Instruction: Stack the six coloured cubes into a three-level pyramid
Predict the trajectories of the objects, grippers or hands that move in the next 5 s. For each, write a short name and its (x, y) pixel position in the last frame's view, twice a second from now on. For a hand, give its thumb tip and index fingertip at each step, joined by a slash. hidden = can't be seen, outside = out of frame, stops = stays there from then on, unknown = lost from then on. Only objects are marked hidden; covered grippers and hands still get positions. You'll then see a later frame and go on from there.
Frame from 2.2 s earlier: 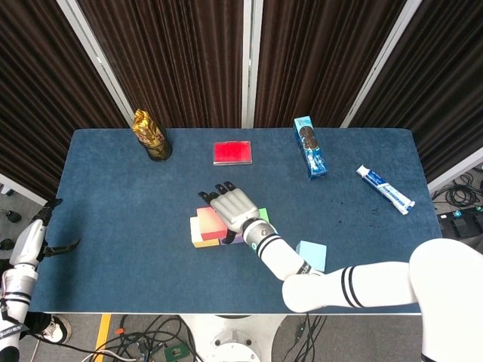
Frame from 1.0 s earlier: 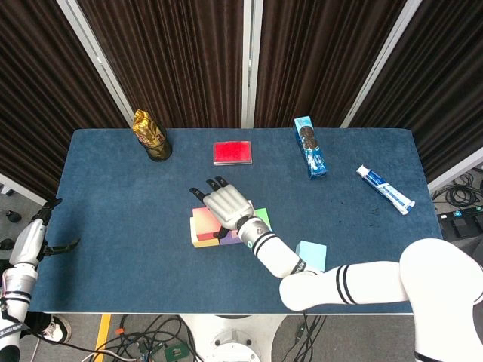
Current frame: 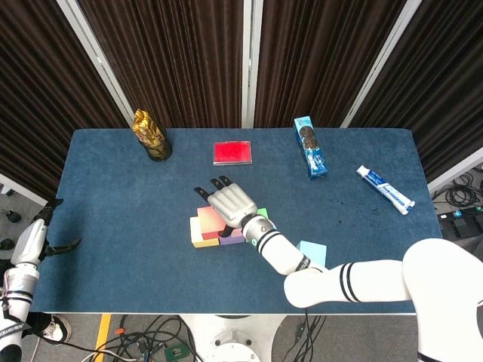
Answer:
left robot hand: (81, 239)/(63, 199) (82, 239)/(64, 199) (81, 239)/(63, 199) (81, 240)/(63, 200) (81, 239)/(64, 199) (83, 238)/(66, 198) (82, 238)/(65, 198) (82, 239)/(64, 200) (83, 240)/(65, 200) (84, 240)/(67, 199) (91, 240)/(75, 199)
right robot hand: (219, 235)/(195, 189) (219, 235)/(195, 189) (220, 237)/(195, 191) (220, 237)/(195, 192) (223, 236)/(198, 188) (255, 217)/(236, 166) (265, 217)/(250, 170) (260, 223)/(243, 178) (257, 225)/(240, 181) (269, 221)/(252, 174) (311, 235)/(294, 183)

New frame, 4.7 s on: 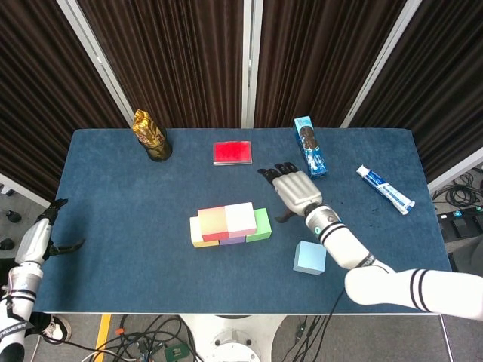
light blue cube: (310, 257) (310, 257) (310, 257) (310, 257) (303, 242) (272, 217) (234, 205) (226, 208) (225, 211) stops
left robot hand: (85, 240)/(68, 199) (92, 240)/(77, 200) (95, 241)/(80, 201) (94, 241)/(80, 201) (93, 241)/(79, 200) (92, 237)/(77, 194) (91, 235)/(78, 190) stops
right robot hand: (275, 219)/(258, 170) (315, 245)/(297, 194) (320, 267)/(300, 219) (319, 276)/(297, 229) (310, 259)/(291, 212) (279, 232)/(257, 185) (242, 218)/(212, 173) (235, 221)/(200, 180) (235, 222)/(197, 184) stops

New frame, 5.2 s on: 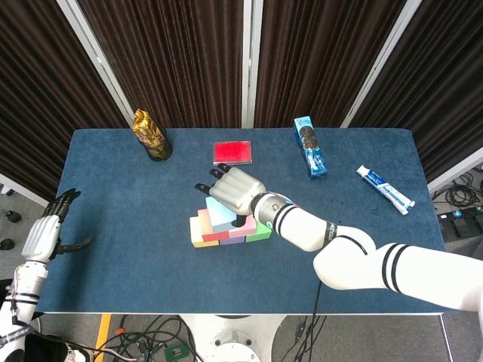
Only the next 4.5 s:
left robot hand: (92, 238)/(80, 192) (92, 238)/(80, 193) (92, 239)/(81, 194) (92, 239)/(80, 194) (91, 239)/(79, 194) (91, 239)/(79, 194) (91, 239)/(79, 194) (90, 239)/(78, 194) (89, 239)/(78, 194) (75, 235)/(55, 186)
right robot hand: (232, 224)/(195, 186) (232, 223)/(196, 185) (233, 224)/(198, 185) (232, 224)/(198, 185) (231, 223)/(197, 184) (232, 225)/(198, 186) (233, 227)/(198, 186) (235, 230)/(198, 189) (232, 228)/(195, 184) (309, 201)/(285, 143)

